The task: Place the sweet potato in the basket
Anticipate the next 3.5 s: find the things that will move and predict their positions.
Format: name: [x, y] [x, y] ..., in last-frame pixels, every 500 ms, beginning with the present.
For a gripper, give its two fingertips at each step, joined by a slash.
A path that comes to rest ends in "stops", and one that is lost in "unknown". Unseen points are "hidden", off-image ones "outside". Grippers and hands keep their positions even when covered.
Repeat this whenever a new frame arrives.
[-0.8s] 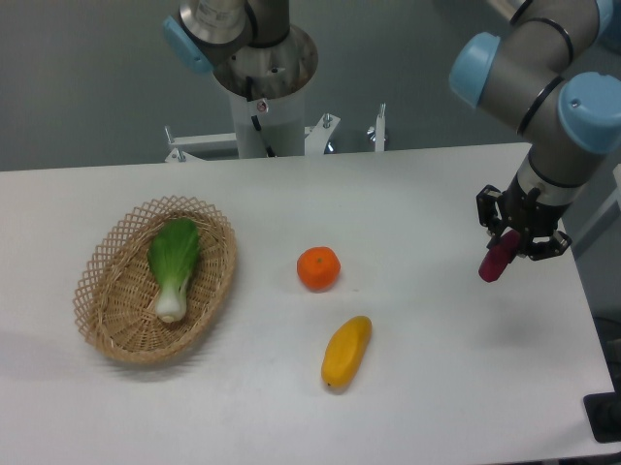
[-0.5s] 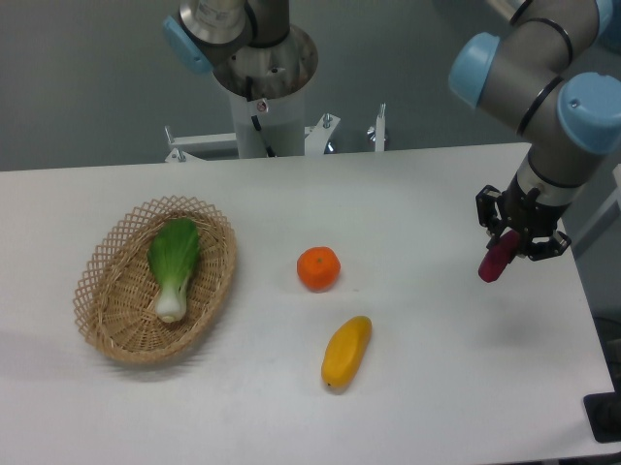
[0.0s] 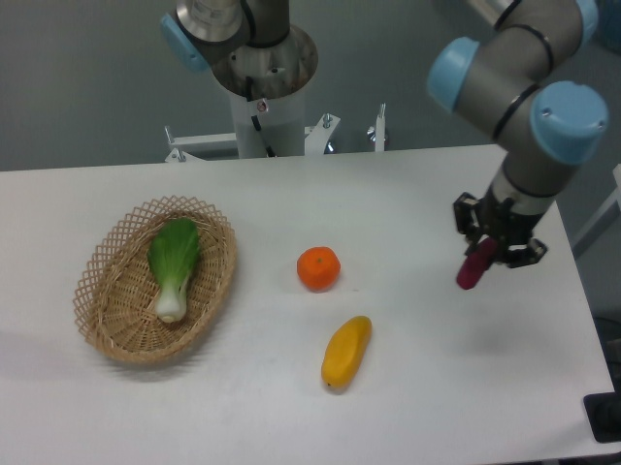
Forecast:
purple sweet potato: [477, 264] [377, 275] [277, 286] [212, 288] [173, 282] [138, 279] [125, 278] [125, 278]
gripper: [483, 262]/[477, 257] [400, 268]/[394, 263] [300, 286]/[296, 281] [197, 286]/[192, 279] [162, 278]/[155, 267] [156, 290]/[140, 262] [174, 303]/[149, 259] [282, 314]/[245, 276]

